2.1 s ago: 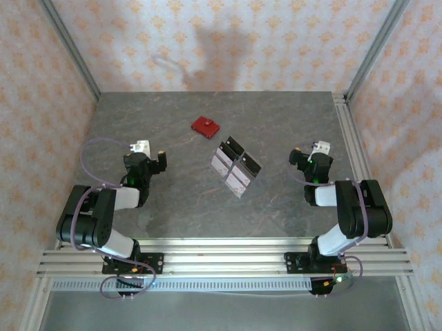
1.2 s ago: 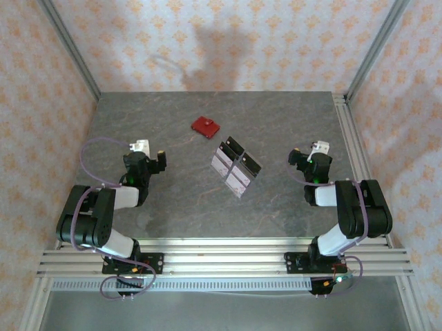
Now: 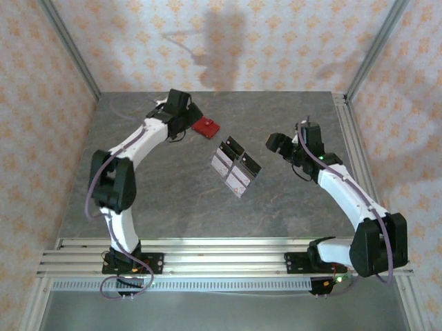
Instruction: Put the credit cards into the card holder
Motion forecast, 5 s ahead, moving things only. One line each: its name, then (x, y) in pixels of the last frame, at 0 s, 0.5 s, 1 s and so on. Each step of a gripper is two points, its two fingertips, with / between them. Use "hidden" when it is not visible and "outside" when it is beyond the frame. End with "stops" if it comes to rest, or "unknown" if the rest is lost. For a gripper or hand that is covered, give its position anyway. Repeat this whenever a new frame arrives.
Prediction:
red card holder: (205, 127) (205, 127) (205, 127) (205, 127) (205, 127) (206, 126) (203, 122) (194, 127) (188, 152) (187, 164) (189, 166)
robot's left gripper: (177, 129)/(194, 114) (194, 130)/(205, 118) (196, 129)/(205, 117) (195, 130)/(205, 117) (194, 132)/(202, 121) (196, 130)/(200, 124) (197, 123)/(197, 123) (175, 119)/(175, 119) (176, 158)/(176, 158) (180, 156)/(180, 156) (182, 158)/(183, 157)
robot's right gripper: (270, 142)/(286, 151) (267, 146)/(283, 154) (266, 146)/(282, 154) (266, 146)/(282, 154) (266, 146)/(282, 154) (267, 144)/(284, 153) (267, 146)/(283, 154) (231, 146)/(246, 147) (203, 161)/(216, 158) (191, 163)/(205, 160) (195, 158)/(201, 157)

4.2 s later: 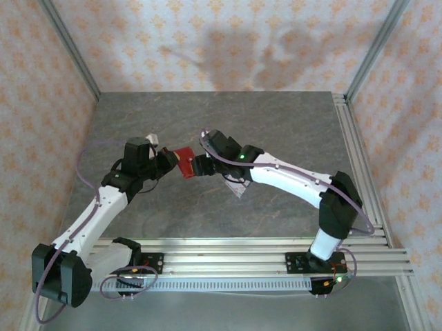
red card holder: (186, 162) (188, 165) (189, 167) (191, 170) (196, 184) (197, 186) (201, 187) stops
robot's left gripper: (177, 158)/(177, 158) (181, 157)/(181, 157) (183, 158)/(183, 158) (180, 164)/(180, 164) (170, 176)/(182, 169) (169, 181)/(180, 174) (169, 186)/(181, 179) (173, 183)/(186, 176) (181, 174)/(194, 168) (187, 177)/(197, 173) (191, 173)/(194, 172)
robot's right gripper: (196, 165)/(209, 162) (190, 160)/(203, 157) (198, 158)/(198, 158) (212, 161)/(212, 161) (202, 168)/(202, 168) (211, 177)/(211, 177) (224, 194)/(224, 194) (224, 197)/(224, 197) stops

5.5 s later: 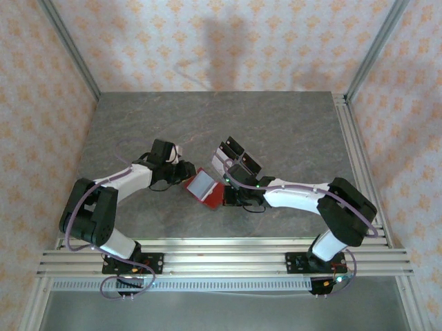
red card holder: (204, 188) (207, 188) (194, 186) stops
robot's left gripper: (191, 175)/(196, 173) (195, 174)/(195, 174) (189, 178)/(189, 178) (171, 179)/(184, 173) (166, 183)/(181, 177) (163, 177)/(179, 170) (160, 175)/(176, 168) (165, 178)/(181, 170) (172, 181)/(186, 174) (177, 176)/(187, 169) (180, 176)/(185, 172)
robot's right gripper: (227, 198)/(227, 198) (226, 198)/(226, 198) (209, 185)/(209, 185) (214, 187)/(214, 187) (216, 191)/(219, 191) (208, 182)/(211, 182) (203, 188)/(204, 188) (211, 195)/(211, 195) stops

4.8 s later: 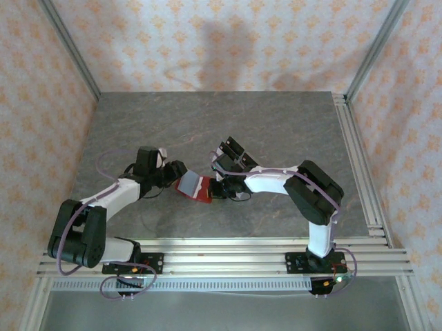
robot's left gripper: (179, 175)/(186, 170) (181, 175)/(184, 173) (182, 174)/(184, 172) (183, 175)/(183, 175) (191, 173)/(191, 173) (184, 178)/(184, 178) (167, 190)/(180, 182) (162, 198)/(176, 189) (162, 198)/(176, 190) (162, 198)/(176, 190) (162, 194)/(177, 186)
robot's right gripper: (211, 195)/(211, 195) (211, 195)/(211, 195) (211, 195)/(211, 195) (211, 195)/(211, 195) (208, 194)/(208, 194) (221, 194)/(223, 194) (208, 185)/(216, 184) (204, 188)/(213, 187) (201, 189)/(210, 189) (196, 189)/(205, 189) (195, 186)/(205, 185)

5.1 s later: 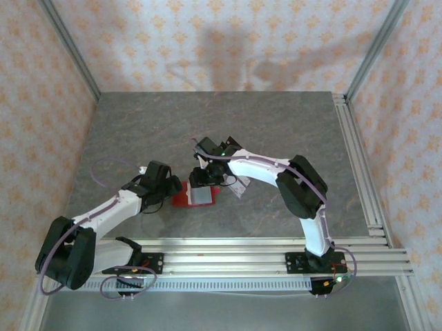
robot's left gripper: (162, 192)/(177, 185) (158, 195)/(172, 188) (158, 200)/(169, 194) (158, 196)/(171, 189) (165, 200)/(178, 193) (176, 203)/(189, 198) (179, 202)/(192, 198) stops
robot's right gripper: (194, 185)/(204, 184) (196, 189)/(207, 187) (192, 190)/(202, 189) (187, 190)/(197, 189) (185, 188)/(195, 188) (184, 189)/(194, 188) (183, 189)/(193, 189) (183, 189)/(193, 189) (193, 183)/(203, 184) (192, 187)/(202, 188) (185, 189)/(195, 189)

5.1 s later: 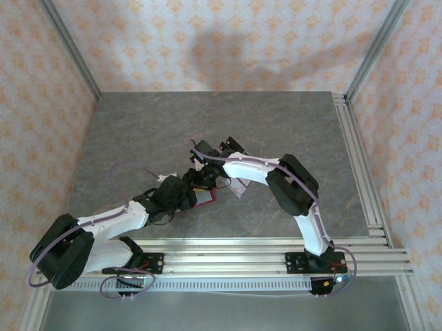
robot's left gripper: (178, 201)/(192, 197) (179, 200)/(192, 197) (179, 200)/(192, 197) (179, 200)/(193, 196) (179, 200)/(192, 197) (180, 198)/(192, 195) (180, 198)/(192, 195) (180, 198)/(193, 195) (167, 198)/(183, 192) (154, 202)/(175, 193) (154, 194)/(176, 183)
robot's right gripper: (185, 189)/(195, 189) (187, 185)/(198, 186) (195, 184)/(205, 186) (191, 188)/(201, 189) (186, 188)/(195, 189) (192, 181)/(202, 183) (195, 184)/(205, 186) (190, 187)/(200, 189) (183, 188)/(193, 190) (172, 190)/(182, 192) (181, 183)/(191, 185)

